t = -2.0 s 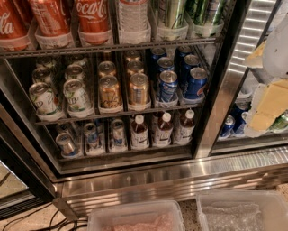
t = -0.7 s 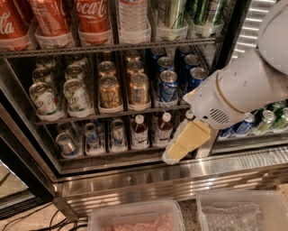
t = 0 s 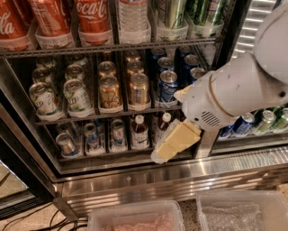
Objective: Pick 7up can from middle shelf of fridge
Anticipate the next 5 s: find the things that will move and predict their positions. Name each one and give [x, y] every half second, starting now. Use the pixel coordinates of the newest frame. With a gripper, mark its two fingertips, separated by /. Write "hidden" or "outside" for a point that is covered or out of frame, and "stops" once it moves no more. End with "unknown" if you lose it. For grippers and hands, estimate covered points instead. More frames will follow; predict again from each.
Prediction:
robot gripper with yellow fingers: [154, 159]/[175, 95] [98, 163]/[136, 100] [42, 167]/[97, 106] [4, 168]/[70, 108] [1, 162]/[69, 104] [0, 167]/[64, 116] [0, 194]/[47, 144] outside outside [0, 208]/[48, 184] [0, 200]/[56, 176]

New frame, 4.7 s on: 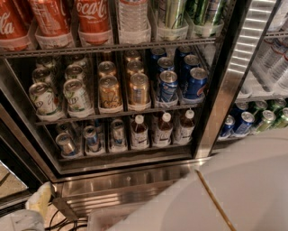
robot gripper with yellow fingers: [0, 208]/[48, 184] [0, 196]/[59, 173] [0, 184]/[71, 162] [4, 171]/[81, 151] [17, 154]/[90, 139] [27, 140]/[97, 129] [33, 128]/[98, 118] [39, 117]/[96, 109] [47, 113]/[93, 107] [55, 109]/[89, 105] [60, 103]/[90, 99]

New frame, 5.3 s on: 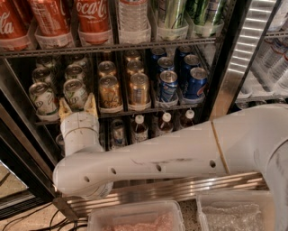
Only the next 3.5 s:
white and green 7up can: [77, 96] [77, 96] [78, 96] [75, 95] [65, 93] [56, 91] [54, 102] [59, 111]
robot gripper with yellow fingers: [62, 99]/[92, 94] [63, 96]/[92, 91] [64, 96]/[91, 91] [60, 96]/[88, 90] [49, 96]/[80, 88] [38, 95]/[72, 86] [34, 107]/[71, 97] [38, 115]/[76, 106]

